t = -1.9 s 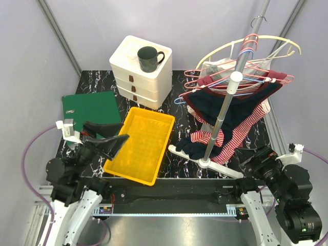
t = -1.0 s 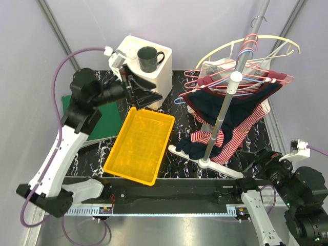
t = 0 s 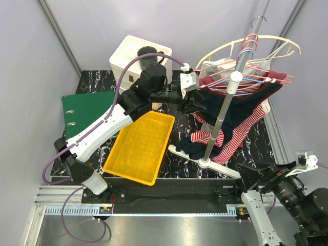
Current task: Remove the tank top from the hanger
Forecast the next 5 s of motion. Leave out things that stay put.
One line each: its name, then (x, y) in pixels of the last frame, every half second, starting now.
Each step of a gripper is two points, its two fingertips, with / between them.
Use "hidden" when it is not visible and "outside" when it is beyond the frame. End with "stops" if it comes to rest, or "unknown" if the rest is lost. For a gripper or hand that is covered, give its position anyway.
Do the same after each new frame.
navy tank top with maroon trim: (224, 115) (224, 115) (224, 115) (225, 116) (227, 116) (223, 110) (217, 110) (199, 123) (179, 136) (168, 141) (160, 145)
light blue wire hanger: (231, 85) (231, 85) (231, 85) (232, 85) (234, 87) (227, 78) (216, 74) (189, 95) (158, 116) (146, 121) (139, 125)
robot's left gripper: (205, 99)/(206, 108) (197, 83)/(202, 101) (198, 86)/(201, 96) (206, 98)/(207, 100) (208, 97)/(208, 97) (201, 89)/(201, 89) (189, 88)/(189, 88) (166, 101)/(166, 101) (135, 134)/(135, 134) (112, 142)/(112, 142) (125, 141)/(125, 141)
robot's right gripper: (238, 163)/(255, 160) (238, 164)/(255, 161) (238, 164)/(255, 161) (238, 164)/(255, 161) (239, 164)/(256, 161) (242, 167)/(259, 163) (244, 168)/(263, 164) (246, 167)/(265, 162) (243, 166)/(263, 158) (220, 168)/(231, 158) (208, 170)/(218, 163)

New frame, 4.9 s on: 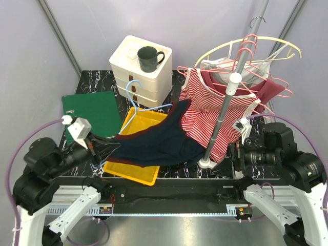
navy tank top with maroon trim: (160, 145) (162, 146) (165, 147) (167, 148) (173, 151) (177, 149) (180, 145) (182, 140) (184, 138) (185, 138) (186, 136)
light blue wire hanger: (137, 125) (144, 125) (150, 125) (156, 125) (170, 131) (181, 129) (190, 124) (198, 119) (204, 117) (208, 118) (210, 116)
robot's left gripper: (121, 142)/(121, 142) (131, 140)/(131, 140) (136, 140)/(136, 140) (141, 139)/(141, 139) (150, 140)/(150, 140) (167, 136)/(167, 136) (171, 126)/(171, 126) (175, 123)/(175, 123) (182, 122)/(182, 122) (184, 122)/(184, 122) (181, 102)/(186, 110)
robot's right gripper: (211, 171)/(220, 164) (205, 160)/(214, 155) (202, 155)/(213, 151) (214, 148)/(228, 144) (223, 127)/(241, 127) (217, 116)/(228, 115) (208, 114)/(222, 111) (218, 116)/(230, 113) (219, 119)/(231, 114) (214, 114)/(219, 111) (212, 114)/(212, 114)

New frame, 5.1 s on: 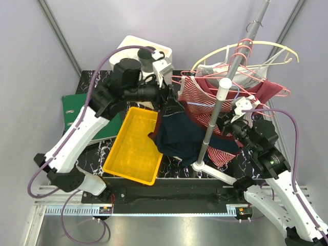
navy tank top with maroon trim: (187, 135) (189, 126) (189, 126) (189, 126) (189, 126) (189, 126) (187, 123) (180, 120) (181, 131) (183, 141) (182, 143)
light blue wire hanger: (210, 115) (209, 109) (209, 109) (209, 109) (210, 109) (210, 109) (211, 111) (210, 111) (208, 110) (203, 111) (198, 114)
robot's left gripper: (177, 98)/(184, 109) (152, 90)/(163, 103) (168, 107)/(177, 116) (167, 89)/(179, 97) (177, 87)/(184, 92) (181, 89)/(181, 89) (168, 82)/(168, 82) (135, 68)/(135, 68) (158, 93)/(161, 94) (149, 88)/(161, 104) (174, 84)/(185, 99)
robot's right gripper: (212, 113)/(212, 113) (215, 108)/(215, 108) (215, 108)/(215, 108) (215, 108)/(215, 108) (216, 109)/(216, 109) (216, 109)/(216, 109) (215, 111)/(215, 111) (216, 112)/(216, 112) (214, 111)/(214, 111) (210, 112)/(210, 112) (200, 119)/(200, 119)

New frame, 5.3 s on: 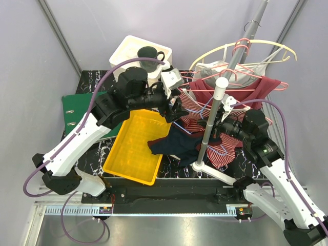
light blue wire hanger: (195, 116) (192, 119) (186, 125) (184, 127) (186, 130) (187, 133) (179, 136) (173, 136) (147, 135) (134, 147) (138, 164)
robot's left gripper: (181, 94)/(189, 111) (188, 108)/(192, 117) (188, 119)/(188, 119) (186, 120)/(186, 120) (191, 130)/(191, 130) (193, 135)/(193, 135) (180, 135)/(180, 135) (175, 133)/(175, 133) (148, 129)/(148, 129) (120, 141)/(120, 141) (137, 161)/(137, 161)
robot's right gripper: (198, 121)/(198, 121) (198, 122)/(198, 122) (202, 124)/(207, 119) (206, 124)/(218, 117) (214, 119)/(224, 116) (213, 112)/(220, 110) (217, 127)/(228, 120) (222, 138)/(228, 138) (226, 142)/(233, 144) (223, 158)/(231, 148) (205, 163)/(207, 151)

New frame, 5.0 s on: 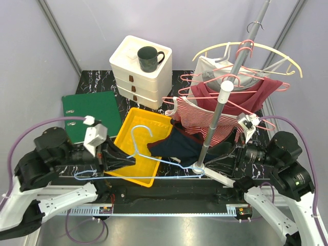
light blue wire hanger: (138, 165) (157, 159) (164, 159) (167, 161) (181, 166) (225, 148) (280, 79) (295, 24) (301, 27) (307, 30) (299, 34)
robot's left gripper: (137, 161)/(137, 161) (159, 154)/(159, 154) (165, 156)/(165, 156) (165, 159)/(165, 159) (167, 153)/(164, 167) (104, 142)/(98, 176) (118, 144)/(116, 173) (122, 147)/(118, 175) (126, 150)/(123, 178) (127, 157)/(120, 186) (122, 163)/(116, 192)
robot's right gripper: (205, 163)/(207, 151) (205, 170)/(204, 160) (210, 172)/(209, 169) (213, 171)/(213, 170) (221, 176)/(221, 176) (278, 205)/(278, 205) (312, 127)/(312, 127) (319, 61)/(319, 61) (315, 57)/(315, 57) (303, 62)/(303, 62) (296, 64)/(296, 64)

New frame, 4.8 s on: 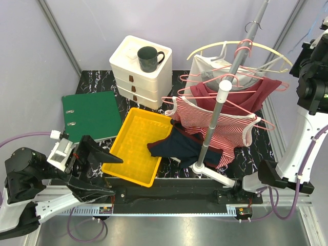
light blue wire hanger: (308, 32) (291, 35) (273, 43) (267, 34) (268, 30) (270, 32) (271, 34) (271, 35) (271, 37) stops
robot's left gripper: (124, 161)/(116, 190) (123, 164)/(116, 193) (124, 164)/(117, 193) (129, 162)/(124, 189) (135, 159)/(131, 186) (135, 160)/(131, 186) (135, 161)/(131, 186) (134, 161)/(130, 187) (140, 151)/(143, 173) (158, 146)/(169, 159) (177, 147)/(192, 158)
robot's right gripper: (302, 63)/(302, 63) (293, 65)/(293, 65) (285, 64)/(285, 64) (281, 49)/(281, 49) (280, 39)/(280, 39) (282, 42)/(282, 42) (282, 51)/(282, 51) (280, 57)/(293, 53) (281, 61)/(312, 56) (269, 102)/(294, 110) (262, 127)/(285, 136)

